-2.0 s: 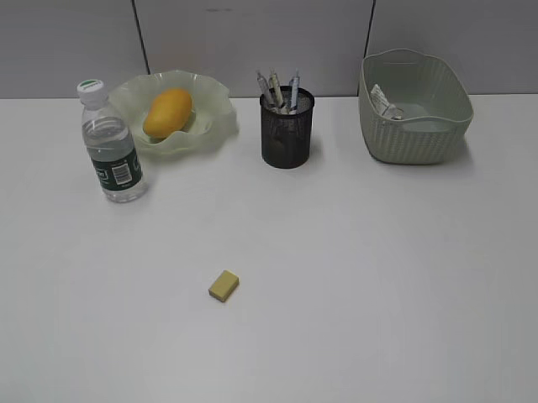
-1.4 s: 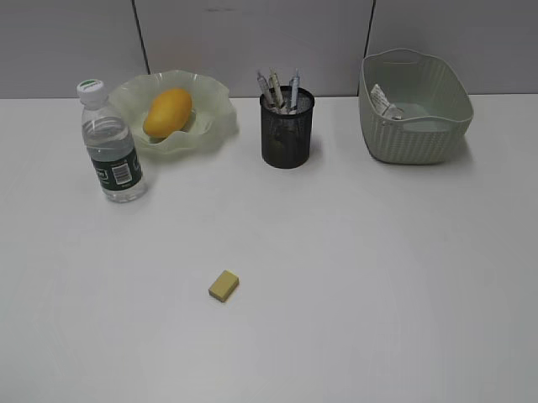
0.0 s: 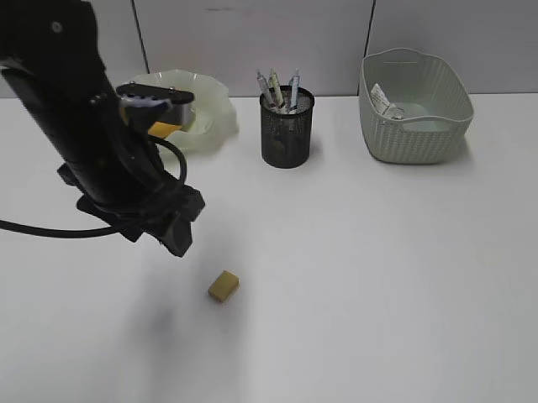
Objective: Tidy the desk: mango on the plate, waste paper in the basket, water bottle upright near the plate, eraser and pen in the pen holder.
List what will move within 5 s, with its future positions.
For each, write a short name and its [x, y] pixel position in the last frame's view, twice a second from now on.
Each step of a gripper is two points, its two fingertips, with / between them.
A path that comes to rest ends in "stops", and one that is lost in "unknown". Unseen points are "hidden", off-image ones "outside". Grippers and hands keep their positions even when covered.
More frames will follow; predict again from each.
yellow eraser: [224, 285] [224, 285] [224, 285] [222, 285] [223, 271] [229, 251] hidden hidden hidden hidden hidden
robot's left gripper: [141, 232]/[180, 245] [183, 252]/[216, 264] [199, 271]/[229, 286] [210, 280]/[230, 292] [213, 280]/[226, 288] [248, 189]/[262, 196] [292, 68]/[307, 71] [292, 42]/[306, 43] [293, 73]/[306, 74] [290, 92]/[303, 93] [278, 89]/[307, 93]

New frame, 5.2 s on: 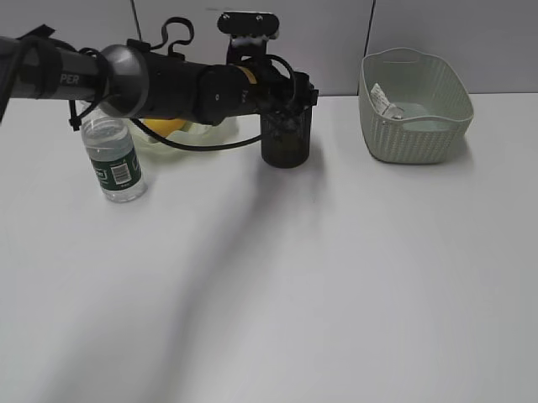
robot's left gripper: [276, 89]/[310, 93] [270, 35]/[309, 40] [224, 44]/[269, 48] [204, 86]/[252, 87] outside outside outside outside outside stops

